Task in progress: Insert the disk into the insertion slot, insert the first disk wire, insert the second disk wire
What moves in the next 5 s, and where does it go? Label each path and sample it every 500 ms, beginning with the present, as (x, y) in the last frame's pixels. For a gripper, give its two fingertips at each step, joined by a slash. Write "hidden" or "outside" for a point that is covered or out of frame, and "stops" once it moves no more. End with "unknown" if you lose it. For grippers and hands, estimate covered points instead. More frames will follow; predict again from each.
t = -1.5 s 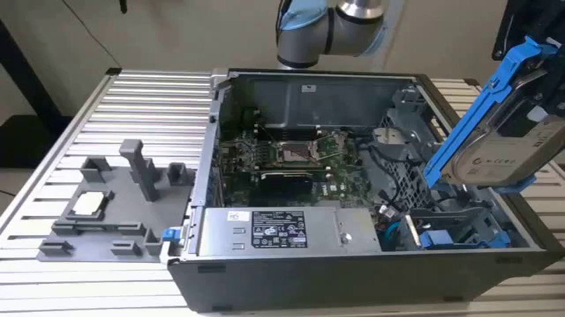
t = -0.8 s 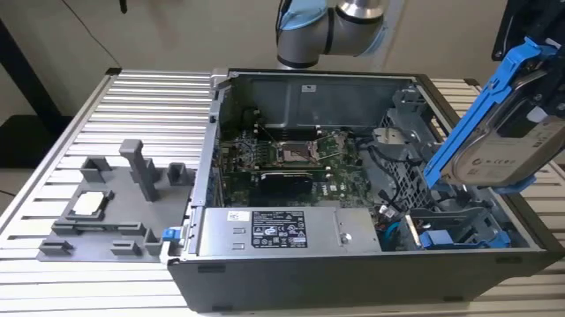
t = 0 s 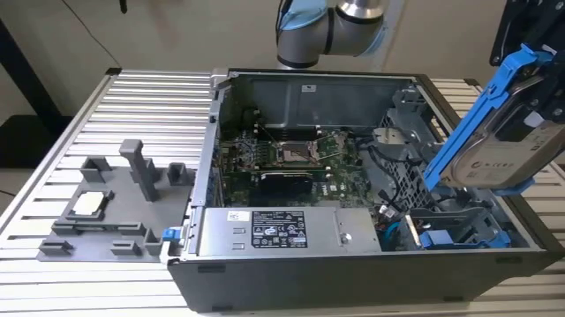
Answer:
hard disk in blue caddy: (520, 130) (517, 134) (513, 139) (510, 143) (507, 150) (504, 157) (501, 164) (498, 169) (496, 173) (497, 177) (496, 181)
gripper: (490, 124)/(504, 141) (488, 126)/(502, 143) (486, 130)/(499, 147) (482, 136)/(495, 153) (479, 143)/(492, 160) (478, 149)/(491, 167) (475, 156)/(488, 173) (472, 161)/(484, 178) (472, 165)/(484, 183) (472, 169)/(484, 187) (470, 173)/(482, 190)

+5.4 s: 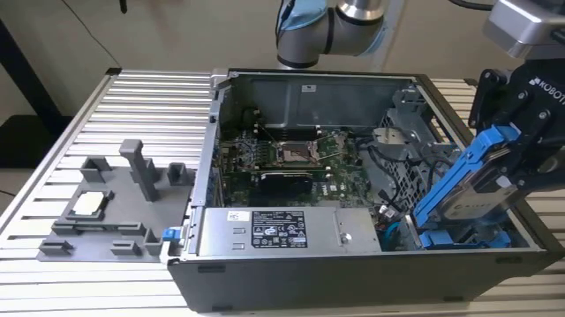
hard disk in blue caddy: (495, 183) (494, 185) (492, 187) (490, 190) (487, 193) (485, 196) (482, 199) (479, 203) (476, 206) (473, 210) (470, 213)
gripper: (470, 174)/(482, 191) (469, 176)/(480, 193) (466, 178)/(478, 195) (465, 180)/(476, 197) (464, 181)/(475, 198) (461, 185)/(472, 202) (458, 190)/(468, 207) (454, 195)/(463, 211) (450, 199)/(459, 215) stops

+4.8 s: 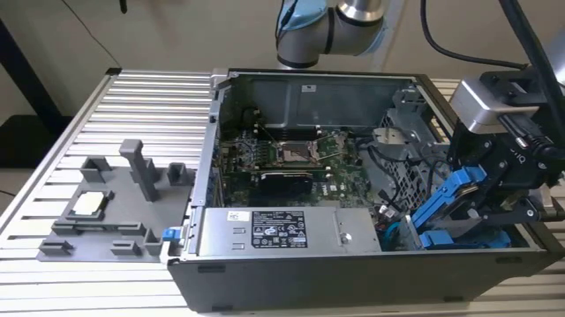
hard disk in blue caddy: (472, 210) (466, 217) (457, 227) (447, 240) stops
gripper: (448, 201)/(457, 217) (447, 199)/(458, 219) (445, 192)/(463, 225) (445, 191)/(464, 226) (447, 188)/(467, 223) (450, 184)/(470, 219) (452, 183)/(473, 218) (459, 180)/(481, 215) (464, 173)/(485, 208) (466, 170)/(486, 204) (471, 170)/(492, 204)

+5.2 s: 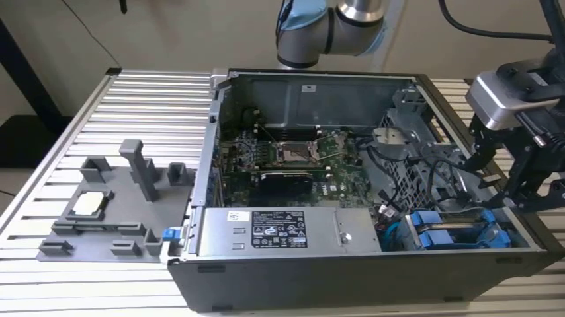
gripper: (474, 170)/(494, 204) (480, 170)/(501, 204) (483, 169)/(504, 204) (483, 170)/(504, 204) (483, 170)/(504, 203) (486, 178)/(498, 196) (490, 184)/(494, 190) (490, 184)/(494, 190) (490, 184)/(494, 190) (490, 184)/(494, 190) (483, 185)/(487, 191)

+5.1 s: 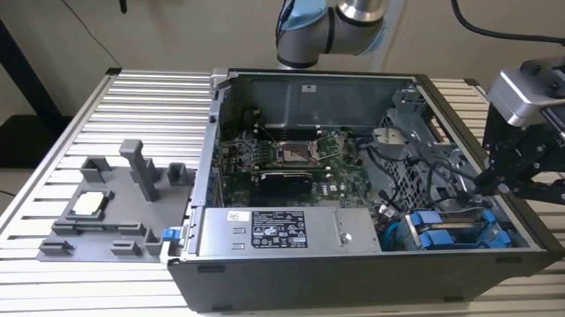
black disk cable with connector: (449, 173) (448, 175) (447, 177) (446, 179) (446, 180) (446, 181) stops
gripper: (482, 185)/(486, 192) (479, 189)/(483, 196) (477, 193)/(480, 200) (475, 196)/(478, 203) (474, 198)/(477, 204) (474, 198)/(477, 205) (473, 199)/(476, 206) (472, 201)/(476, 208) (472, 203)/(475, 210) stops

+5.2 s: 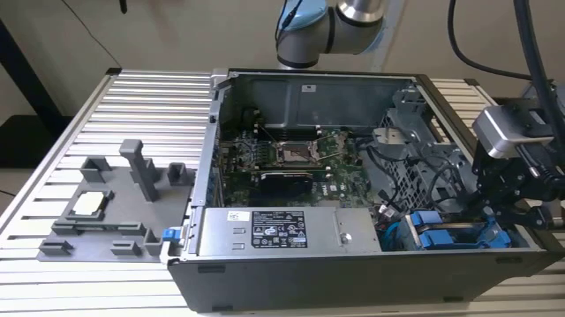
gripper: (471, 206)/(474, 213) (471, 207)/(474, 213) (470, 207)/(473, 213) (469, 209)/(472, 215) (468, 209)/(471, 216) (467, 209)/(471, 216) (469, 205)/(474, 216) (477, 195)/(484, 207) (486, 186)/(493, 198) (490, 182)/(497, 194) (487, 178)/(494, 190)

